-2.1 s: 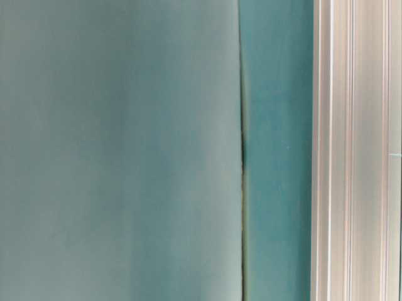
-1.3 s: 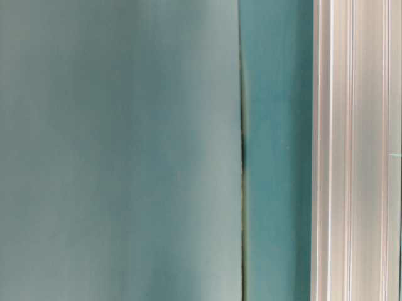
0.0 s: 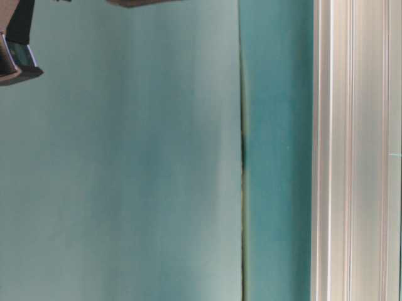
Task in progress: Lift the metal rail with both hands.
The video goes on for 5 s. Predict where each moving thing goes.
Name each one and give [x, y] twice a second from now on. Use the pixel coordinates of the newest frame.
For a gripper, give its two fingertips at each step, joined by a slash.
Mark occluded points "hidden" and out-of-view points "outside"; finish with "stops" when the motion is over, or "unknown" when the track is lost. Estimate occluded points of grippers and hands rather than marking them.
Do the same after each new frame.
aluminium rail: [357, 152] [357, 152] [357, 152] [357, 152] [357, 152] [357, 152] [351, 152] [297, 151] [134, 154] [37, 151] [0, 149]
right gripper: [217, 0]/[214, 0] [253, 0]/[251, 0] [290, 5]/[287, 0] [321, 7]/[322, 0] [344, 6]/[352, 0] [349, 6]/[358, 0] [346, 3]/[352, 0] [295, 2]/[302, 0] [157, 1]/[163, 0] outside outside

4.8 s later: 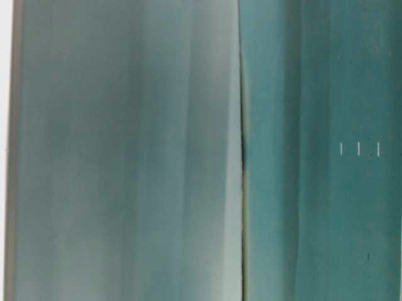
aluminium rail: [0, 149] hidden hidden [50, 148] [164, 150] [257, 152] [313, 151] [339, 152] [351, 153] [357, 152] [357, 152]
right gripper: outside outside outside outside [167, 0]/[174, 0] [254, 0]/[261, 0] [308, 0]/[314, 0] [332, 2]/[339, 0] [344, 2]/[351, 0] [351, 1]/[357, 0] [351, 1]/[357, 0]

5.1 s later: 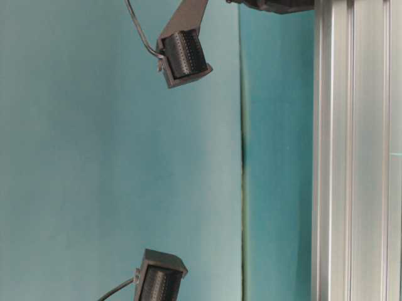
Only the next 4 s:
right gripper: [351, 1]/[357, 0] [304, 10]/[318, 2] [258, 19]/[279, 3] [146, 20]/[147, 1] [85, 6]/[88, 0] outside outside outside outside

